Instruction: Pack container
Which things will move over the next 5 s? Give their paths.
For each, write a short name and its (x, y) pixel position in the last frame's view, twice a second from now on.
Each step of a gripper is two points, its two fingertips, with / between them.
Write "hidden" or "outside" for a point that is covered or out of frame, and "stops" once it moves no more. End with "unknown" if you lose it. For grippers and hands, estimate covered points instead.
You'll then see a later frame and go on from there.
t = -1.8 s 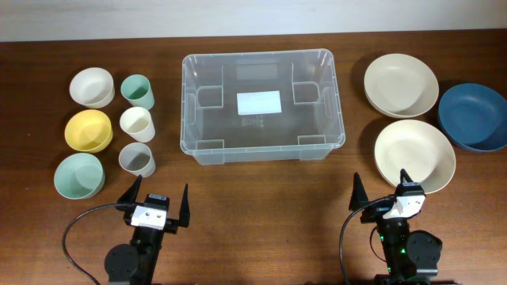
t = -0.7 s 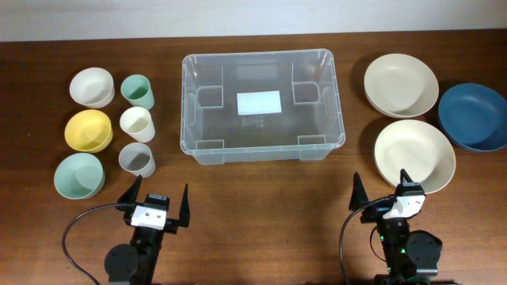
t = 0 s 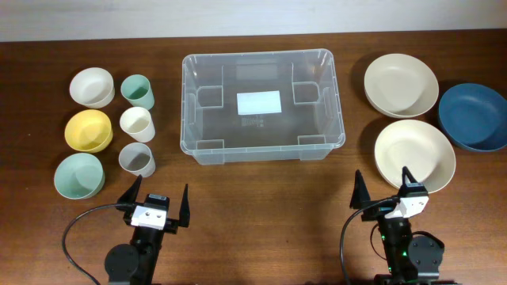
large cream bowl: (414, 157) (414, 157) (414, 157) (414, 157) (414, 157) (414, 157) (414, 157) (413, 156) (405, 155) (399, 155) (398, 151)
robot's right gripper: (359, 171)/(401, 168) (381, 159)/(427, 165) (387, 151)/(421, 175) (430, 175)/(441, 215) (417, 166)/(427, 203) (409, 168)/(419, 199) (412, 168)/(421, 197) (412, 175)/(418, 195) (413, 189)/(413, 189) (413, 191)/(413, 191) (442, 158)/(443, 163)

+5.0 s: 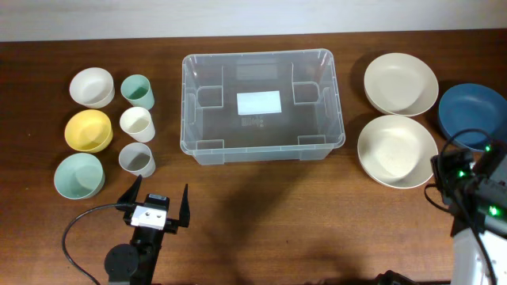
large cream bowl: (398, 151) (398, 151) (398, 151) (404, 146) (402, 141) (404, 119) (387, 84) (287, 72) (247, 70) (240, 74) (238, 86)
large beige bowl: (401, 85) (401, 85) (401, 85) (403, 74) (405, 67) stops
robot's right gripper: (442, 158)/(443, 163) (426, 179)/(429, 189) (414, 182)/(418, 192) (417, 176)/(417, 176) (411, 175)/(411, 175) (412, 161)/(412, 161) (398, 107)/(398, 107) (293, 104)/(293, 104) (272, 81)/(272, 81) (268, 96)/(268, 96) (263, 108)/(264, 108)

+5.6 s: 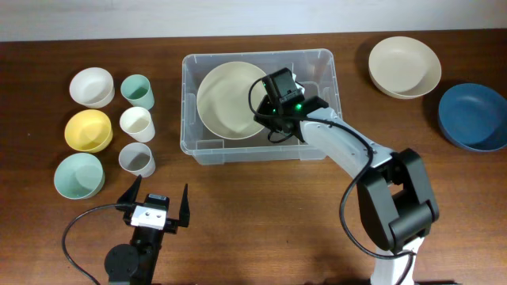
large cream bowl: (234, 101) (235, 107) stops
robot's right gripper: (266, 117)/(266, 117) (263, 126)/(264, 127) (258, 124)/(265, 128) (254, 118)/(268, 125) (286, 81)/(316, 97) (462, 65)/(477, 104) (466, 115)/(474, 151) (476, 129)/(478, 164) (474, 127)/(476, 161) (469, 131)/(471, 164) (471, 141)/(471, 151)

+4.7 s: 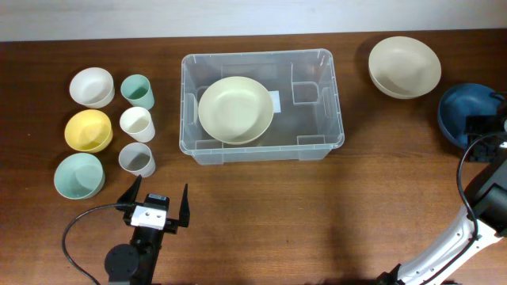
large blue bowl: (474, 117) (472, 115) (482, 111) (493, 82) (396, 40) (267, 70) (239, 96) (238, 101) (235, 103) (235, 108) (234, 109)
robot's right gripper: (470, 133)/(471, 159) (471, 145)/(471, 146) (484, 152)/(484, 152) outside (402, 61)/(402, 61) (283, 93)/(283, 93) (276, 106)/(276, 106) (274, 109)/(274, 109) (270, 110)/(270, 110) stops

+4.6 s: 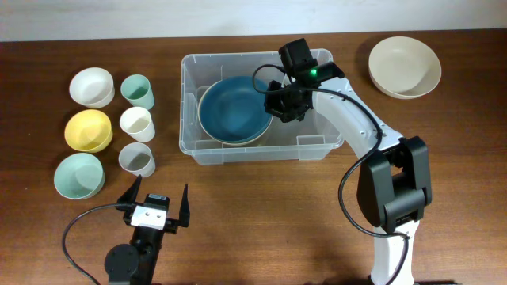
robot's right gripper: (266, 110)/(270, 112) (269, 111)/(269, 111) (269, 111)/(269, 111) (267, 100)/(267, 100) (268, 99)/(268, 99) (269, 98)/(269, 98) (269, 95)/(271, 96) (297, 77)/(304, 79) (417, 34)/(439, 60) (407, 53)/(425, 78) (407, 67)/(420, 94)

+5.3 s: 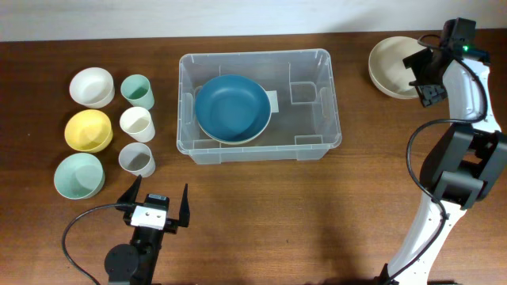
large beige bowl: (405, 67) (405, 67) (405, 67) (404, 67) (397, 67) (395, 60) (350, 33) (273, 53) (231, 87) (231, 97) (231, 103)
robot's right gripper: (410, 68)/(423, 96) (410, 73)/(422, 101) (406, 80)/(418, 105) (405, 84)/(415, 106) (410, 94)/(410, 95) (413, 87)/(413, 87) (398, 30)/(398, 30) (291, 68)/(291, 68) (268, 90)/(268, 90) (265, 98)/(265, 98) (264, 101)/(265, 101)

